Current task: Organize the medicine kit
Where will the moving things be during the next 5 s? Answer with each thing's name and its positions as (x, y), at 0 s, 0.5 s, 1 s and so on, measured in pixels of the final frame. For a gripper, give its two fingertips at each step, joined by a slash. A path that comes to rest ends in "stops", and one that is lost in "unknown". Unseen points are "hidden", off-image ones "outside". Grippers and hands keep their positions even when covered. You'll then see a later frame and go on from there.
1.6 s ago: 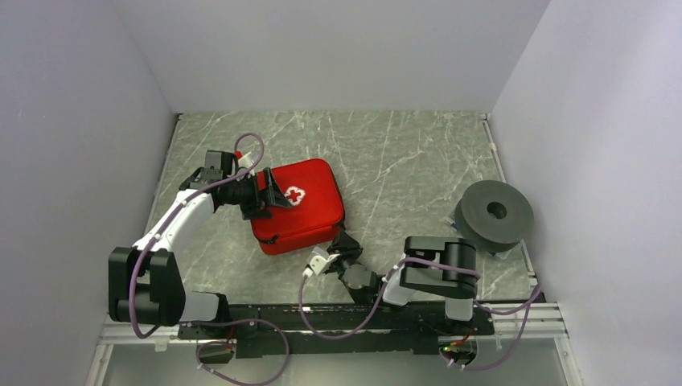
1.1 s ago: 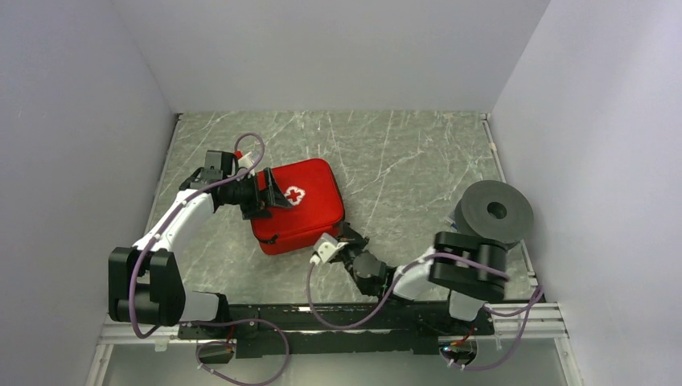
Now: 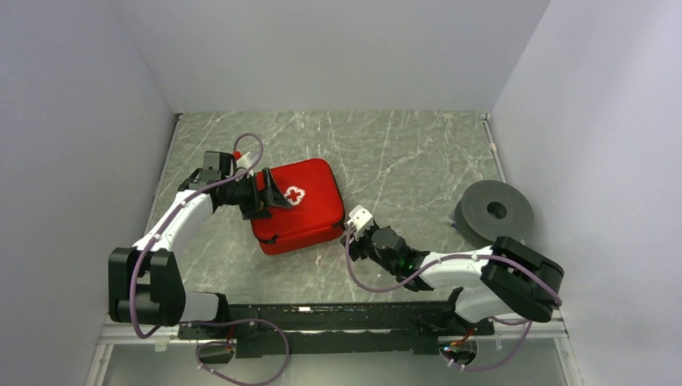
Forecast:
red first aid kit: (297, 206) (297, 205) (296, 205) (295, 203) (296, 204) (299, 209) (291, 216) (287, 222) stops
robot's left gripper: (272, 214)/(290, 206) (272, 214)/(290, 206) (272, 214)/(290, 206) (272, 213)/(290, 205) (272, 214)/(290, 205) (275, 214)/(291, 206) (287, 219)/(303, 214) (293, 234)/(309, 226) (293, 243)/(307, 235) stops
robot's right gripper: (341, 238)/(355, 226) (337, 228)/(347, 219) (336, 228)/(344, 221) (341, 218)/(342, 218) (346, 219)/(346, 218) (346, 230)/(346, 230) (325, 255)/(325, 255) (307, 267)/(307, 267) (303, 272)/(303, 272) (318, 267)/(318, 267) (329, 251)/(329, 251)

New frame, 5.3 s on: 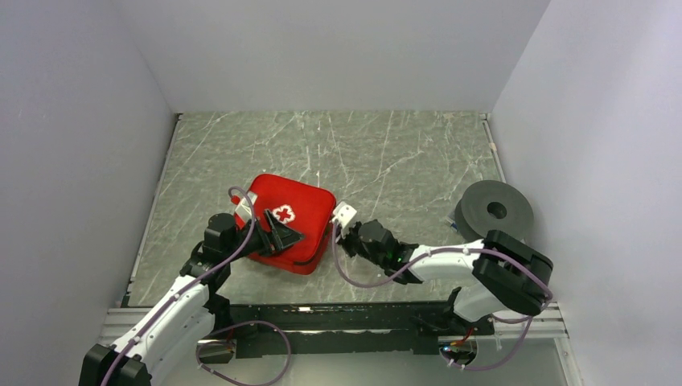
robot's left gripper: (291, 243)/(304, 237) (290, 245)/(303, 239) (290, 245)/(304, 240) (291, 245)/(305, 241) (292, 246)/(306, 242) (292, 246)/(306, 241) (292, 246)/(306, 241) (291, 246)/(306, 241) (287, 251)/(303, 247) (280, 257)/(297, 252) (282, 263)/(298, 255)
robot's right gripper: (335, 232)/(335, 232) (348, 205)/(348, 205) (346, 231)/(355, 219) (333, 247)/(339, 228) (324, 244)/(328, 228) (324, 239)/(325, 234) (323, 240)/(324, 237) (325, 243)/(326, 242) (323, 249)/(323, 249) (302, 265)/(302, 265) (299, 267)/(299, 267)

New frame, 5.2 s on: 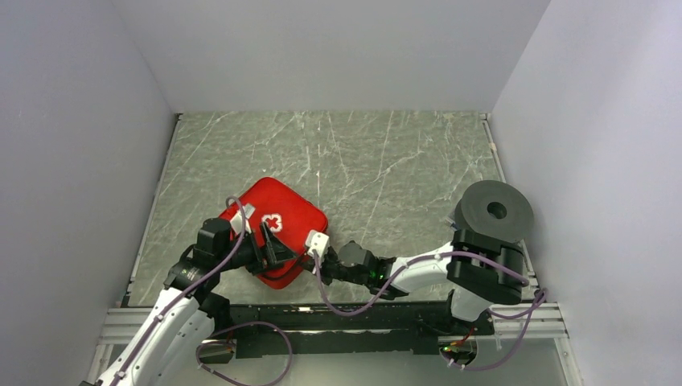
red first aid kit: (274, 231) (274, 231) (277, 230) (292, 227) (308, 227) (313, 228) (320, 226) (324, 223) (319, 222) (312, 220) (309, 219)
robot's left gripper: (282, 263)/(297, 255) (283, 263)/(297, 255) (282, 262)/(297, 255) (270, 234)/(292, 226) (249, 230)/(275, 219) (259, 242)/(283, 231) (277, 214)/(298, 203) (288, 166)/(307, 157) (292, 232)/(312, 226) (291, 242)/(311, 234) (292, 244)/(310, 236)
robot's right gripper: (302, 264)/(302, 264) (325, 236)/(325, 236) (331, 227)/(331, 227) (347, 232)/(347, 232) (360, 246)/(360, 246) (363, 251)/(363, 251) (361, 260)/(361, 260) (356, 262)/(356, 262) (351, 261)/(351, 261) (325, 265)/(325, 265) (330, 265)/(330, 265)

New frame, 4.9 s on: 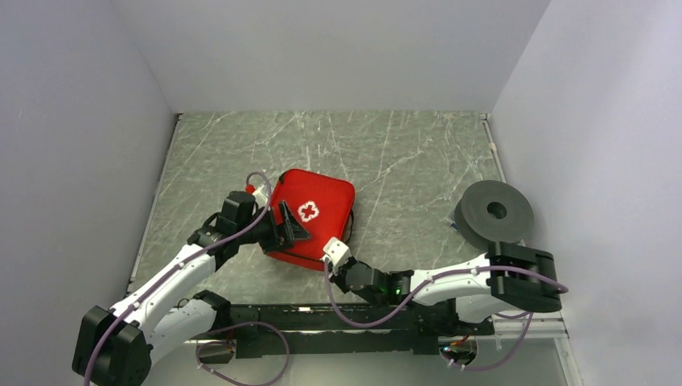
red first aid kit: (309, 220) (310, 219) (310, 219) (310, 219) (309, 217) (308, 217) (310, 217) (314, 219) (316, 208) (312, 196) (310, 195)
robot's left gripper: (292, 245)/(310, 237) (293, 244)/(310, 236) (292, 244)/(308, 236) (291, 244)/(307, 237) (290, 244)/(306, 237) (289, 242)/(307, 237) (326, 267)/(346, 265) (348, 258)/(370, 255) (332, 249)/(352, 242) (285, 234)/(306, 223) (289, 237)/(312, 234)
robot's right gripper: (328, 265)/(328, 265) (339, 260)/(339, 260) (350, 239)/(350, 239) (357, 208)/(357, 208) (355, 193)/(355, 193) (357, 194)/(357, 194) (359, 196)/(359, 196) (366, 203)/(366, 203) (369, 210)/(369, 210) (348, 226)/(348, 226) (343, 226)/(343, 226)

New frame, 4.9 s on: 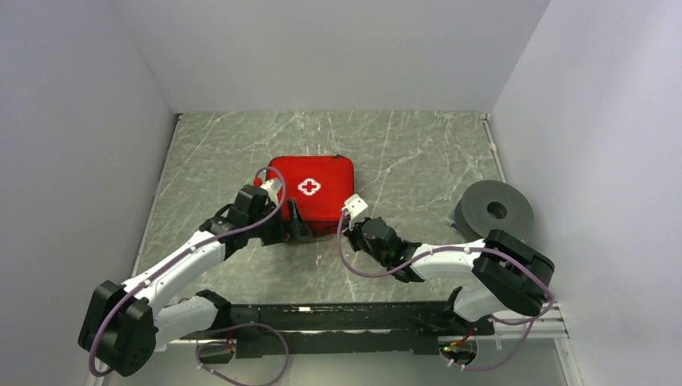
robot's left gripper: (288, 238)/(310, 233) (286, 258)/(308, 247) (289, 254)/(308, 236) (292, 245)/(311, 225) (296, 249)/(314, 230) (307, 239)/(315, 232) (310, 230)/(310, 230) (303, 234)/(303, 234) (293, 245)/(293, 245) stops
robot's right gripper: (343, 226)/(343, 226) (344, 225)/(344, 225) (347, 226)/(347, 226) (348, 227)/(348, 227) (348, 227)/(348, 227) (348, 227)/(348, 227) (350, 228)/(350, 228) (352, 230)/(352, 230) (365, 221)/(365, 221) (352, 242)/(362, 232) (345, 259)/(353, 245)

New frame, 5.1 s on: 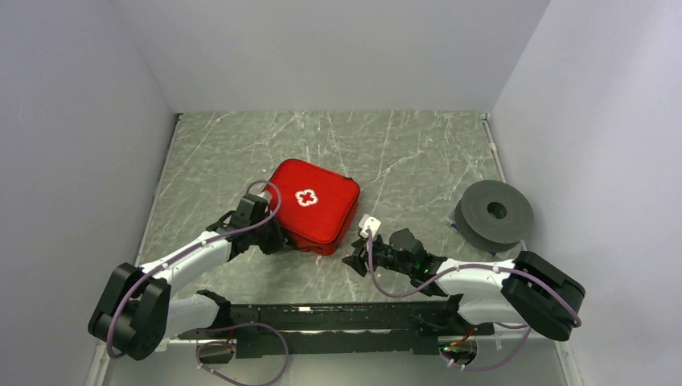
red first aid kit: (309, 207) (309, 207) (309, 206) (308, 205) (309, 205) (308, 204) (303, 201) (301, 200) (303, 201) (309, 197) (319, 188)
robot's left gripper: (294, 245)/(294, 245) (294, 245)/(294, 245) (293, 244)/(293, 244) (292, 243)/(292, 243) (294, 243)/(294, 243) (293, 244)/(293, 244) (293, 242)/(293, 242) (293, 239)/(293, 239) (293, 243)/(293, 243) (297, 239)/(297, 239) (318, 219)/(318, 219)
robot's right gripper: (342, 259)/(350, 245) (330, 249)/(337, 237) (332, 244)/(333, 241) (332, 243)/(332, 243) (342, 233)/(342, 233) (353, 205)/(353, 205) (353, 186)/(353, 186) (349, 179)/(349, 179) (358, 184)/(365, 177) (366, 189)/(378, 182) (368, 195)/(386, 189)

